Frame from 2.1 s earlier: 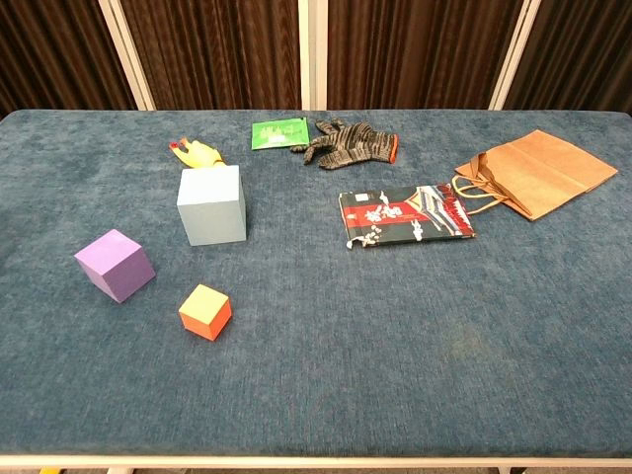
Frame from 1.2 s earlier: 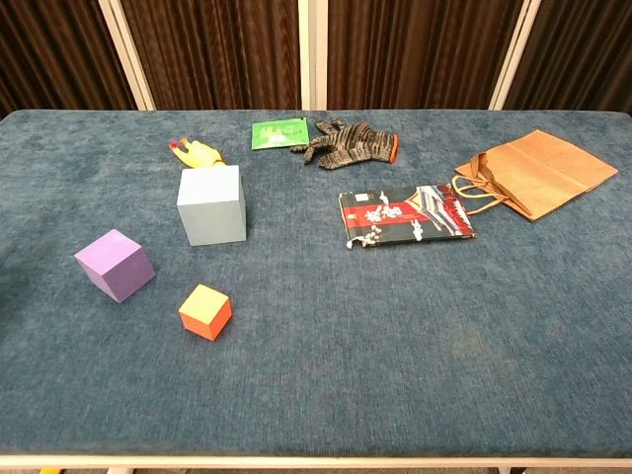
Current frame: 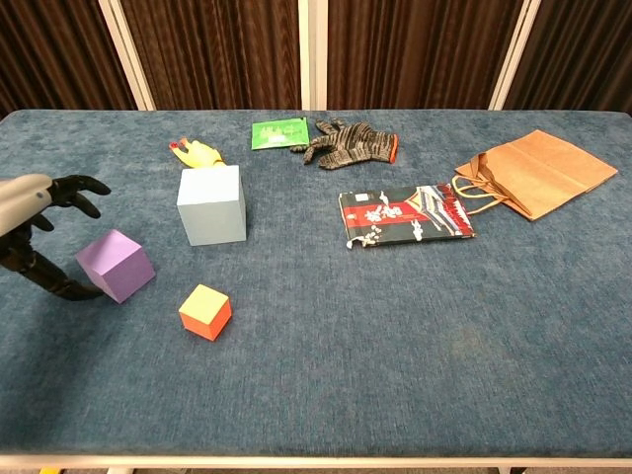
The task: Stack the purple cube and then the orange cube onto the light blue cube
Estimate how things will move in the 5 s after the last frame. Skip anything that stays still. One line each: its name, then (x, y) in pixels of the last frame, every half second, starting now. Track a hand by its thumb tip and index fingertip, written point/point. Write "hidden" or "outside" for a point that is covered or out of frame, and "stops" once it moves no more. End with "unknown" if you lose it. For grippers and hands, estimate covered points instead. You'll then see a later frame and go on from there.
purple cube: (116, 266) (116, 266) (116, 266) (116, 266) (116, 265) (115, 259) (107, 218) (113, 143) (179, 156) (210, 167) (208, 167)
five-fingered robot hand: (101, 292)/(109, 192) (105, 289)/(108, 193) (116, 288)/(116, 195) (119, 283)/(117, 193) (124, 283)/(121, 194) (123, 274)/(118, 186) (112, 235)/(117, 144) (113, 164)/(147, 69) (171, 176)/(224, 90) (202, 185)/(259, 109) (199, 183)/(258, 112)

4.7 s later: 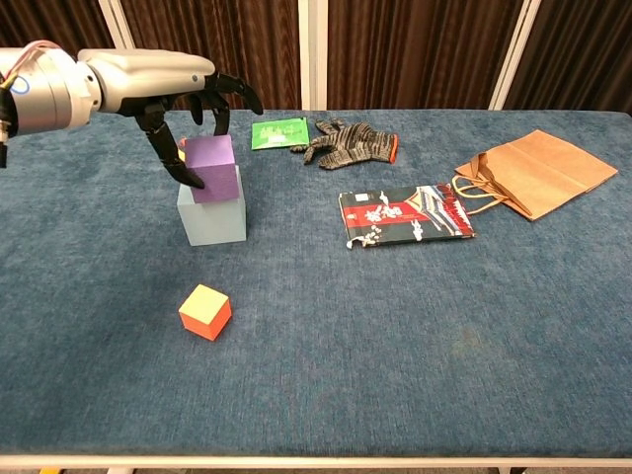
five-fingered robot hand: (202, 186)/(261, 113) (196, 182)/(257, 112) (196, 181)/(254, 113) (194, 185)/(249, 118) (191, 173)/(246, 107) (129, 119)/(196, 22) (25, 185)/(87, 113) (0, 321)/(77, 240) (76, 331)/(151, 270) (124, 330)/(197, 267) (166, 332)/(237, 267)

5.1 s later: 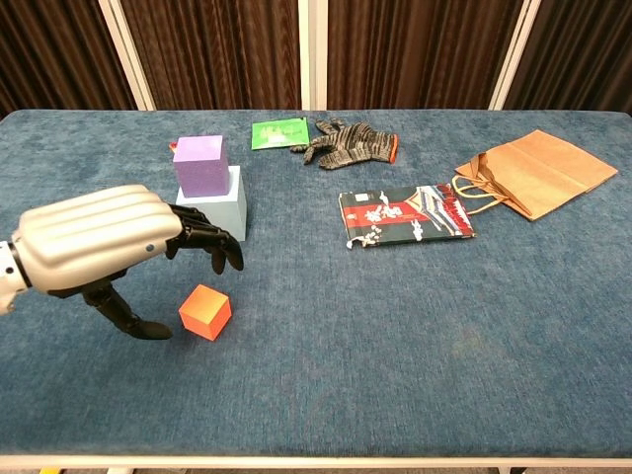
orange cube: (205, 312) (205, 312) (205, 312) (191, 300) (113, 215) (109, 132) (169, 109) (193, 122) (194, 133) stops
five-fingered robot hand: (170, 334)/(240, 269) (183, 340)/(249, 277) (189, 339)/(244, 291) (179, 321)/(227, 277) (105, 233)/(147, 188) (102, 147)/(139, 104) (164, 122)/(197, 83) (191, 134)/(220, 97) (192, 145)/(221, 109) stops

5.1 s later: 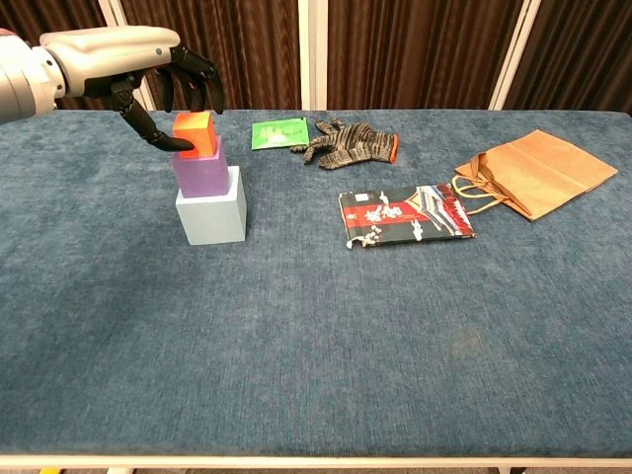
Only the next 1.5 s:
five-fingered robot hand: (193, 146)/(219, 112) (175, 158)/(229, 83) (24, 133)/(77, 42) outside

